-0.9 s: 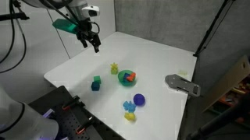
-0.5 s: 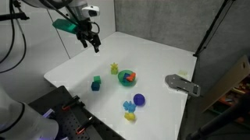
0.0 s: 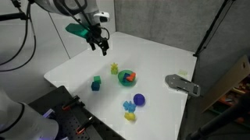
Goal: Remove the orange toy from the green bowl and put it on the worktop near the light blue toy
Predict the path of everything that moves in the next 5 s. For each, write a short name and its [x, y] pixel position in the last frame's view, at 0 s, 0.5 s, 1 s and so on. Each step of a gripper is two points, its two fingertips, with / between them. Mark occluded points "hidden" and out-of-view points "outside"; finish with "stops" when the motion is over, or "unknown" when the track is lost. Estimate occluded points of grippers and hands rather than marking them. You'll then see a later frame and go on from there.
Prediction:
orange toy: [131, 77] [131, 77] [131, 77] [131, 77] [131, 77] [131, 77] [130, 78] [133, 76] [134, 73] [131, 74] [127, 77]
gripper: [104, 55]/[95, 51] [115, 61]/[106, 56] [122, 70]/[114, 64] [132, 77]/[123, 72] [134, 78]/[125, 74] [134, 79]/[126, 76] [132, 80]/[127, 78] [133, 78]/[130, 77] [135, 72]/[133, 72] [132, 71]/[130, 70] [126, 77]/[124, 76]

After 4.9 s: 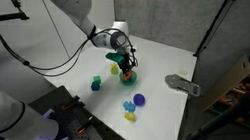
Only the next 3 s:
orange toy: [127, 75] [127, 89] [121, 102] [119, 101] [116, 100] stops
gripper: [127, 76]/[125, 75] [126, 90]/[124, 88] [127, 96]/[122, 93] [127, 89]/[119, 83] [126, 72]/[118, 68] [123, 56]/[114, 51] [117, 37]/[105, 32]

